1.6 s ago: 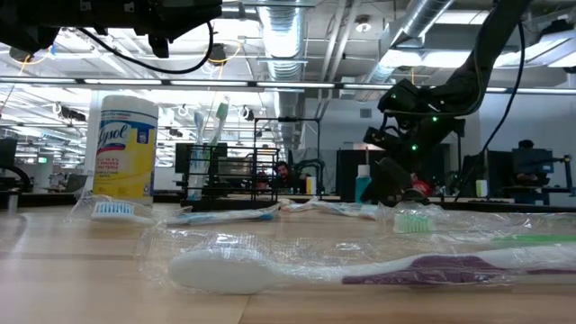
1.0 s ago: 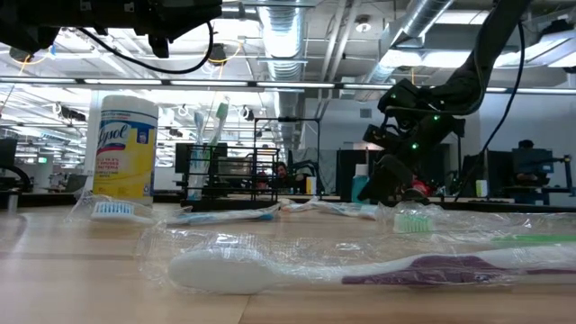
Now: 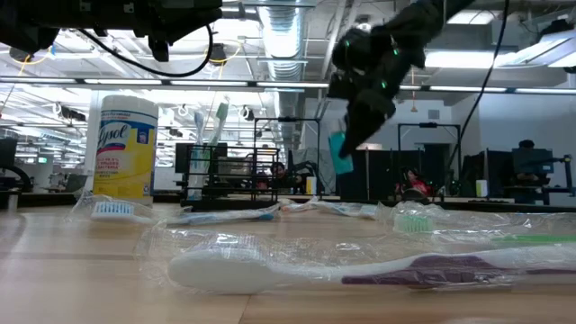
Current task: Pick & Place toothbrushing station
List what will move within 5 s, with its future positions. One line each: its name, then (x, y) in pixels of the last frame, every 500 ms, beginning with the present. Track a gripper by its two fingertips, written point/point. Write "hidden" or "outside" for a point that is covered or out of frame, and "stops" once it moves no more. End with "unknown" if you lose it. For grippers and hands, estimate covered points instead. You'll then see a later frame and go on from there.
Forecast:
small teal mouthwash bottle: (339, 148) (330, 114) (321, 80) (315, 62) (312, 58) (310, 55) (309, 52) (307, 51) (309, 52) (309, 56) (318, 79)
robot's left gripper: (222, 11)/(222, 2) outside (290, 5)/outside (290, 26)/(299, 19) (304, 40)/(314, 28) (317, 48)/(327, 38) (317, 31)/(322, 26) (311, 24)/(315, 18) (303, 28)/(309, 20) (291, 9)/outside (288, 35)/(292, 18)
robot's right gripper: (339, 154)/(338, 155) (323, 101)/(322, 102) (322, 84)/(320, 85) (317, 78)/(315, 80) (314, 74)/(312, 76) (313, 76)/(312, 77) (313, 75)/(312, 76) (314, 69)/(311, 70) (316, 69)/(314, 70) stops

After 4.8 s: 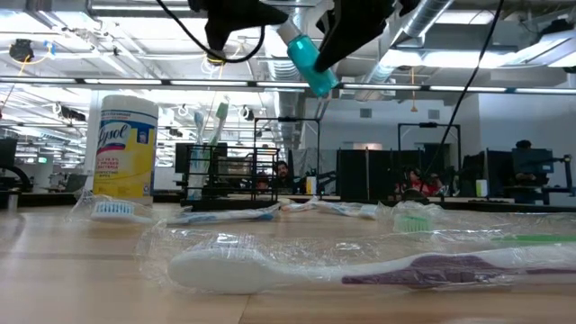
small teal mouthwash bottle: (310, 59) (331, 110) (353, 161) (374, 212) (382, 215) (380, 214) (379, 214) (374, 214) (362, 214) (354, 213) (350, 212)
robot's left gripper: (288, 24)/(292, 5) (287, 38)/(292, 24) (278, 58)/(282, 46) (278, 56)/(282, 44) (278, 55)/(282, 43) stops
robot's right gripper: (317, 71)/(315, 72) (317, 71)/(315, 72) (316, 68)/(316, 68) (340, 118)/(340, 118) (362, 135)/(362, 135) (391, 173)/(391, 174) (379, 174)/(391, 181) (377, 221)/(395, 223) (355, 209)/(377, 215) (336, 201)/(360, 208) (345, 231)/(368, 233)

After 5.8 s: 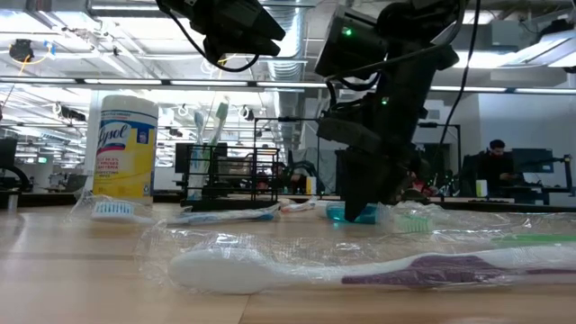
small teal mouthwash bottle: (350, 212) (349, 196) (348, 179) (347, 155) (347, 121) (333, 86) stops
robot's left gripper: (280, 52)/(284, 40) (280, 53)/(284, 40) (280, 53)/(284, 41) (281, 59)/(284, 46) (279, 80)/(281, 61) (290, 95)/(293, 73) (301, 85)/(303, 61) (303, 75)/(304, 51) (301, 80)/(302, 54) (314, 95)/(316, 61) (322, 102)/(325, 75)
robot's right gripper: (358, 229)/(370, 229) (354, 223)/(362, 223) (352, 205)/(357, 206) (348, 155)/(353, 159) (349, 129)/(352, 135) (334, 95)/(337, 102) (343, 97)/(345, 104) stops

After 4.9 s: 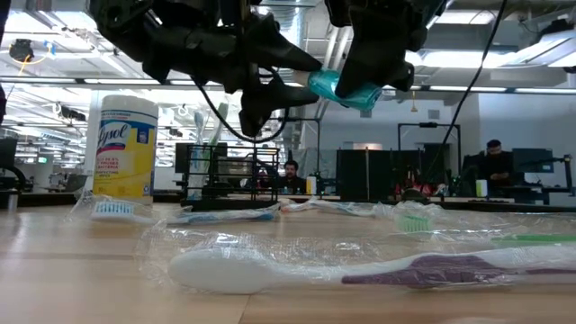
small teal mouthwash bottle: (337, 86) (337, 87) (337, 87) (337, 87) (311, 77) (282, 70) (268, 84) (255, 97) (240, 103) (234, 117) (231, 135)
robot's left gripper: (318, 100)/(320, 73) (331, 95)/(332, 71) (331, 91)/(332, 75) (330, 89)/(330, 74) (316, 87)/(315, 73) (270, 73)/(270, 62) (247, 78)/(249, 70) (241, 104)/(245, 101) (240, 103)/(244, 100) (234, 113)/(237, 110) (233, 142)/(236, 141)
robot's right gripper: (341, 98)/(343, 104) (341, 98)/(343, 104) (341, 98)/(344, 104) (341, 94)/(345, 107) (352, 79)/(355, 100) (356, 86)/(359, 99) (354, 106)/(359, 110) (346, 116)/(349, 116) (341, 119)/(343, 119) stops

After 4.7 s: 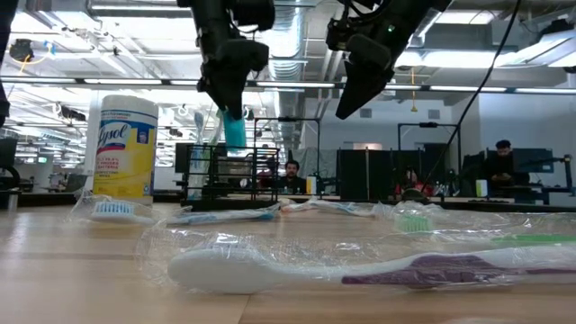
small teal mouthwash bottle: (234, 125) (230, 141) (226, 158) (223, 167) (224, 167) (224, 167) (224, 171) (225, 176) stops
robot's left gripper: (234, 123)/(238, 121) (233, 146)/(236, 144) (225, 157)/(228, 156) (226, 163)/(228, 162) (227, 163)/(230, 162) (227, 163)/(230, 162) (226, 163)/(230, 161) (227, 159)/(230, 156) (227, 159)/(231, 156) (227, 147)/(231, 143) (228, 130)/(232, 125)

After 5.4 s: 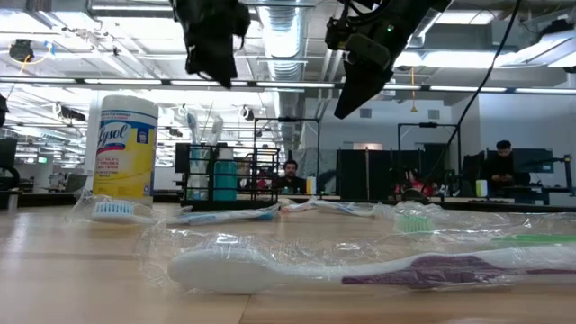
robot's left gripper: (231, 88)/(235, 78) (241, 43)/(241, 30) outside (264, 4)/outside outside outside outside stops
robot's right gripper: (336, 116)/(338, 117) (363, 78)/(362, 86) (453, 31)/(445, 46) (558, 9)/(538, 27) outside outside outside outside outside outside outside

